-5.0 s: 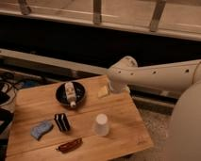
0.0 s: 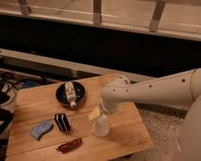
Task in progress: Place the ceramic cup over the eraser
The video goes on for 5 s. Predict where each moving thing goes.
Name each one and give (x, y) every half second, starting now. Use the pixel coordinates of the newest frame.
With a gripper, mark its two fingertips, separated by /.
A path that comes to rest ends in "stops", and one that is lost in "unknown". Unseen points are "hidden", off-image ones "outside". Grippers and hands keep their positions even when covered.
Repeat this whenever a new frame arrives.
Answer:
white ceramic cup: (102, 125) (101, 124) (100, 123) (99, 121) (99, 120) (98, 119) (97, 118) (96, 116) (95, 115) (95, 114) (94, 112)
robot's right gripper: (92, 119)/(117, 110) (91, 121)/(115, 112) (90, 122)/(114, 113) (90, 124)/(114, 114) (90, 125)/(114, 115) (90, 126)/(114, 116) (94, 123)/(107, 117) (102, 120)/(103, 119) (99, 116)/(100, 115) (96, 110)/(97, 109) (92, 106)/(93, 105)

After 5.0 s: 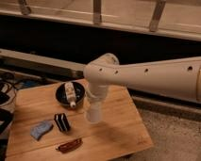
white ceramic cup: (94, 112) (91, 112) (88, 112) (86, 112) (83, 111) (80, 111) (77, 111) (74, 111) (72, 110) (69, 110) (66, 110)
robot's right gripper: (92, 106)/(93, 105) (89, 105)/(91, 104) (86, 106)/(87, 105) (81, 108)/(82, 107) (77, 109)/(78, 108) (77, 105)/(78, 104) (77, 99)/(78, 98) (72, 102)/(73, 101) (69, 105)/(70, 104) (67, 104)/(69, 103) (65, 104)/(66, 103)

